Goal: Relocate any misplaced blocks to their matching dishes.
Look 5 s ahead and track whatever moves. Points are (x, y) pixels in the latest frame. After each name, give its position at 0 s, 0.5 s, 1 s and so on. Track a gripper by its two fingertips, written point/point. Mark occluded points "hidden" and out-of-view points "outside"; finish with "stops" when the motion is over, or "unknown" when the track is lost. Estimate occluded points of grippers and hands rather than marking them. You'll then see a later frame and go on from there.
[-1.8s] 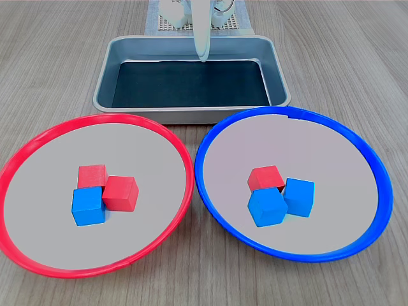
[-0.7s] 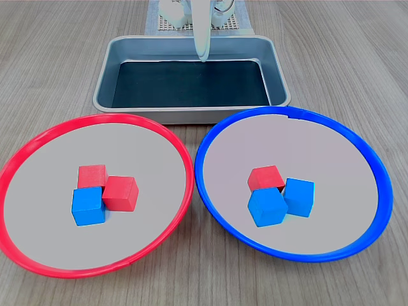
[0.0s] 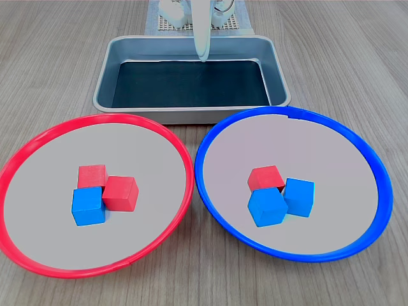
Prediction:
white robot gripper: (203, 61)/(201, 55) (203, 61)/(201, 55) (203, 61)/(201, 55) (197, 40)/(197, 35) (190, 30)/(194, 26) (186, 60)/(196, 58) (199, 131)/(228, 129) (228, 145)/(281, 141) (233, 156)/(294, 149) (236, 174)/(297, 162) (240, 183)/(298, 169)

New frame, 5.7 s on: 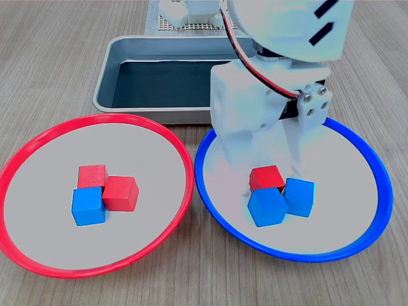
red cube: (266, 182) (263, 181) (263, 180) (223, 164) (183, 148) (153, 150) (152, 173) (147, 198) (145, 200) stops
white robot gripper: (245, 191)/(298, 175) (244, 193)/(279, 180) (244, 192)/(279, 179) (204, 176)/(240, 168) (164, 161)/(201, 158) (136, 166)/(172, 168) (135, 183)/(171, 185) (129, 183)/(175, 187) (86, 173)/(134, 181) (43, 164)/(92, 176) (17, 201)/(79, 203)

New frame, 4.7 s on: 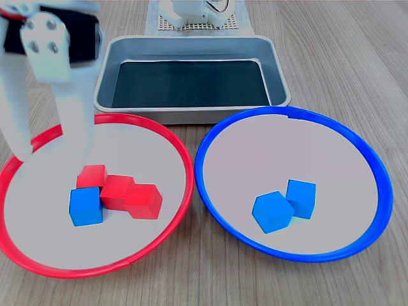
blue cube: (86, 207) (86, 207) (86, 207) (86, 207) (86, 207) (85, 206) (83, 205) (86, 186) (134, 150) (222, 144) (259, 156)
red cube: (118, 193) (118, 193) (118, 193) (118, 193) (121, 187) (122, 182) (122, 178) stops
white robot gripper: (25, 160)/(75, 174) (27, 199)/(89, 202) (52, 193)/(113, 198) (37, 200)/(100, 207) (53, 208)/(106, 212) (62, 215)/(107, 216) (65, 218)/(104, 220) (67, 201)/(107, 204) (114, 165)/(156, 170) (204, 155)/(241, 163) (241, 165)/(277, 172)

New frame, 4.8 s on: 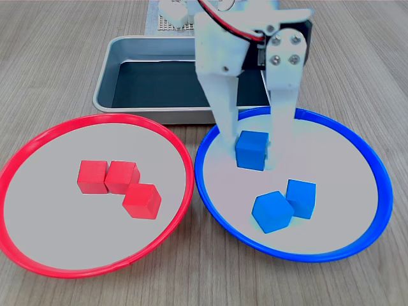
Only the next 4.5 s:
blue cube: (252, 150) (269, 165) (275, 175) stops
blue cube: (300, 199) (308, 200) (311, 202) stops
white robot gripper: (234, 160)/(269, 168) (250, 173)/(288, 179) (252, 163)/(296, 167) (237, 98)/(255, 96) (215, 38)/(222, 30) (203, 19)/(204, 9) (200, 32)/(199, 24) (198, 44)/(196, 38) (198, 55)/(195, 50) (198, 60)/(195, 55)

